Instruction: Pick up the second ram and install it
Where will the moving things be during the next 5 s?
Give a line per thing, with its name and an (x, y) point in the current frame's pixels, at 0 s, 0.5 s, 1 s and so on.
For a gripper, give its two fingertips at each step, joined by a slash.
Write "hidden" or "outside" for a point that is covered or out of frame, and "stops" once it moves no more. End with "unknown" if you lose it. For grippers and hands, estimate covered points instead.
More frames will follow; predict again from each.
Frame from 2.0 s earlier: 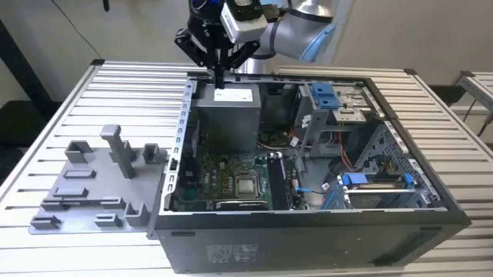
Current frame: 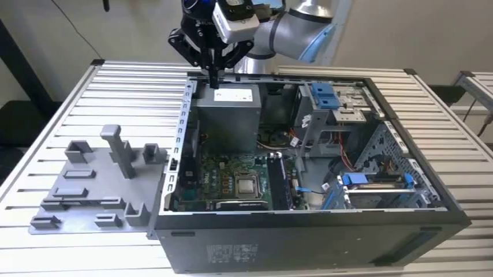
gripper: (215, 86)/(214, 86) (210, 86)/(209, 86) (202, 86)/(202, 86) (197, 86)/(197, 86) (193, 86)/(193, 86) (190, 86)/(189, 86) (186, 86)/(185, 86) (181, 86)/(181, 86) (177, 86)/(177, 86) (174, 86)/(173, 86) (170, 86)/(170, 86)

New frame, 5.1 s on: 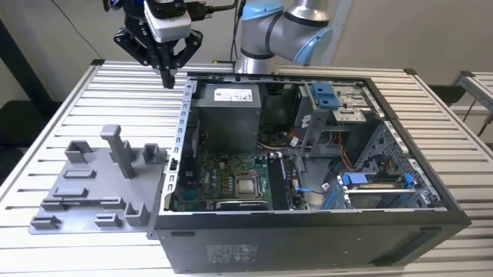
gripper: (169, 86)/(169, 86) (166, 86)/(166, 86) (162, 86)/(162, 86) (159, 86)/(158, 86) (155, 86)/(154, 86) (150, 86)/(150, 86) (145, 86)/(145, 86) (140, 86)/(140, 86) (134, 86)/(134, 86) (127, 86)/(127, 86) (121, 86)/(120, 86)

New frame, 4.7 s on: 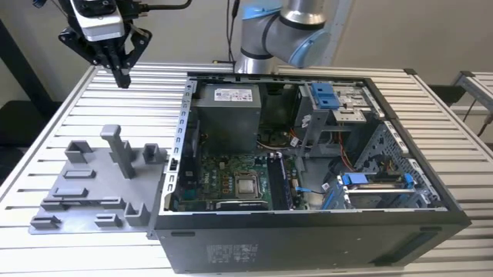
gripper: (125, 86)/(124, 86) (118, 86)/(118, 86) (112, 86)/(112, 86) (106, 86)/(106, 86) (100, 86)/(99, 86) (93, 86)/(93, 86) (88, 86)/(87, 86) (82, 86)/(81, 86) (82, 86)/(81, 86) (79, 87)/(79, 87) (76, 89)/(76, 89)

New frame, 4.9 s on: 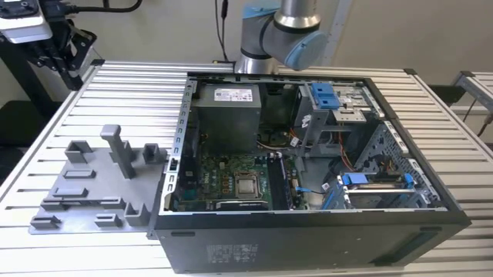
gripper: (76, 89)/(76, 89) (74, 91)/(74, 91) (73, 94)/(72, 94) (71, 97)/(71, 97) (69, 101)/(69, 101) (67, 104)/(66, 104) (64, 108)/(64, 108) (62, 112)/(61, 112) (60, 117)/(59, 117) (58, 121)/(57, 121) (56, 125)/(55, 125)

